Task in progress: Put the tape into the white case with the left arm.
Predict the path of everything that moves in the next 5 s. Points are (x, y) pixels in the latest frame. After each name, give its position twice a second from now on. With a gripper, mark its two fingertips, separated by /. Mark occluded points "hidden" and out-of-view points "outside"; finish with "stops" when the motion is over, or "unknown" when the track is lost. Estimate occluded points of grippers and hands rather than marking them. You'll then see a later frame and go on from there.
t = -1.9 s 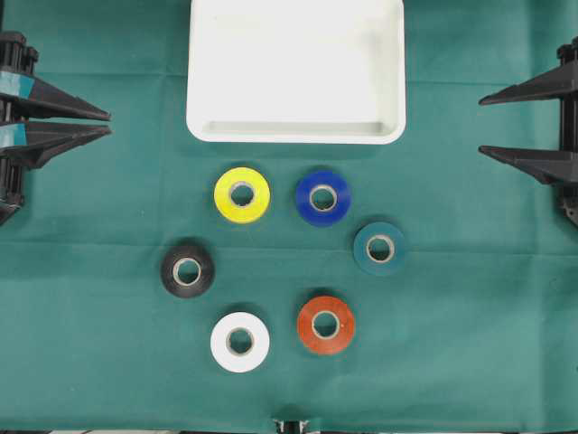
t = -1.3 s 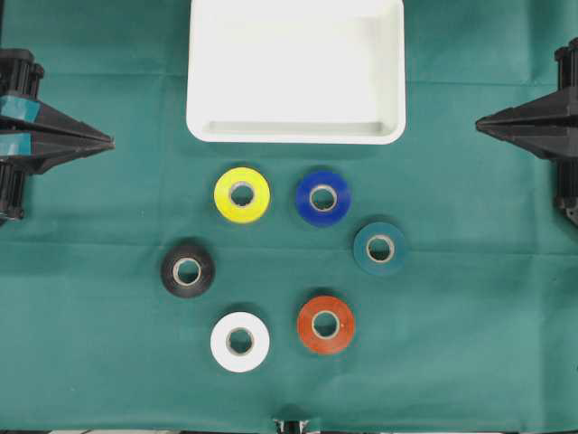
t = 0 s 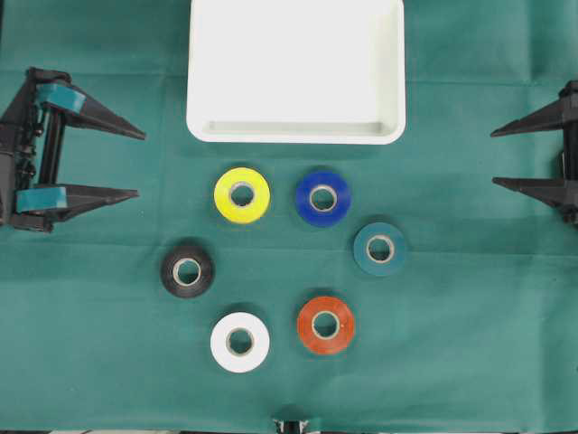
robot's left gripper: (142, 126)/(130, 201) (182, 144)/(172, 215) (217, 164)/(206, 232) (221, 169)/(211, 236) (223, 175)/(212, 242) (234, 185)/(224, 249) (236, 190)/(227, 251) (241, 198)/(233, 257) (245, 203)/(238, 259) (248, 198)/(242, 252) (248, 206)/(243, 244)
robot's right gripper: (504, 193)/(500, 120) (503, 202)/(500, 134) (506, 205)/(502, 137) stops

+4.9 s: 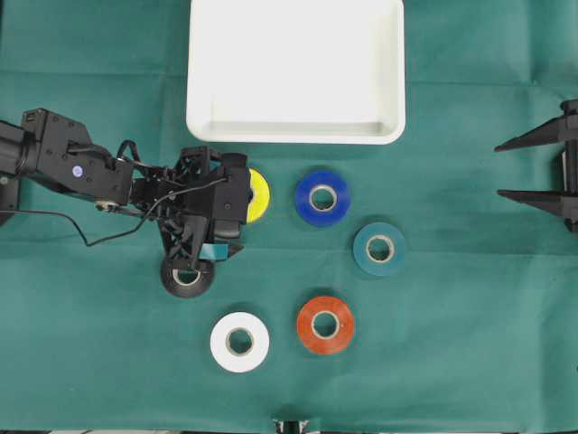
yellow tape roll: (242, 195) (245, 199) (247, 203) (253, 192) (266, 130) (270, 66) (283, 38) (287, 37) stops
robot's left gripper: (248, 199)/(242, 251) (247, 217)/(245, 232) (252, 215)/(250, 230) (256, 210)/(254, 226) (275, 142)/(275, 158) (280, 75)/(281, 91) (293, 45)/(295, 60) (296, 40)/(298, 55) (293, 23)/(301, 75) (293, 28)/(299, 81) (271, 62)/(273, 118)

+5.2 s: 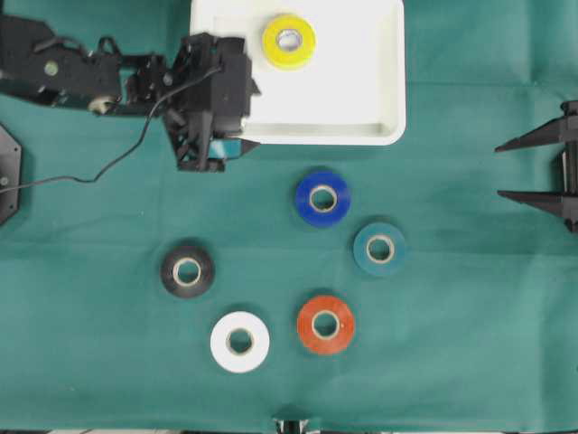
robot's left gripper: (263, 86)/(261, 143) (226, 129)/(218, 186) (203, 135)/(195, 196) (192, 136)/(183, 199) (199, 159)/(189, 221) (241, 195)/(226, 255) (288, 229)/(270, 286) (316, 241)/(301, 297) (331, 268)/(314, 322) (340, 273)/(325, 325) (345, 277)/(330, 327)

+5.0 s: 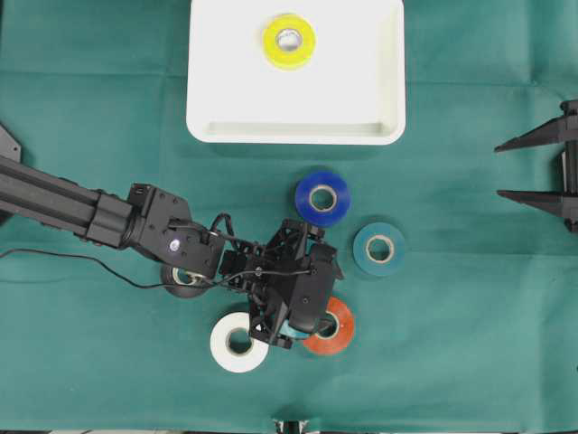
red tape roll: (326, 325) (323, 323) (320, 322) (316, 318) (300, 281) (294, 214) (291, 161) (287, 108) (287, 101) stops
robot's left gripper: (345, 277)/(330, 327) (335, 297)/(330, 312) (335, 297)/(330, 312) (335, 295)/(329, 312) (311, 256)/(307, 272) (303, 176)/(301, 193) (295, 116)/(295, 132) (290, 76)/(292, 92) (289, 69)/(291, 85) (289, 47)/(297, 103) (283, 45)/(291, 99)

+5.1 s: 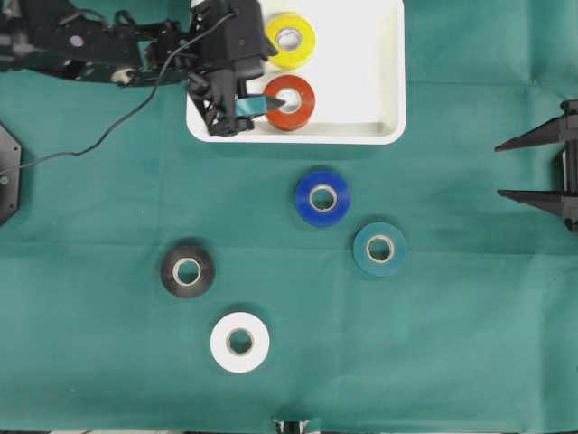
robot's left gripper: (278, 46)/(286, 102) (250, 84)/(252, 143) (213, 102)/(213, 162) (176, 108)/(174, 170) (173, 110)/(171, 172) (175, 157)/(163, 218) (177, 170)/(163, 229) (215, 223)/(194, 278) (240, 250)/(218, 303) (256, 281)/(230, 332) (266, 287)/(241, 336)

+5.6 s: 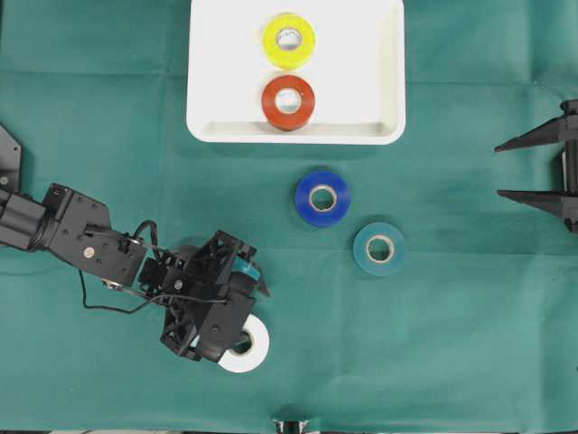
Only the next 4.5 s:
white tape roll: (240, 342) (247, 335) (244, 334) (235, 329) (239, 249) (240, 184) (236, 125) (233, 103) (233, 104) (238, 86)
robot's left gripper: (270, 292)/(247, 337) (259, 309)/(254, 324) (258, 310)/(252, 325) (249, 304)/(243, 321) (253, 224)/(249, 240) (247, 154)/(246, 171) (238, 83)/(239, 99) (234, 72)/(235, 87) (234, 67)/(237, 92) (233, 49)/(239, 109)

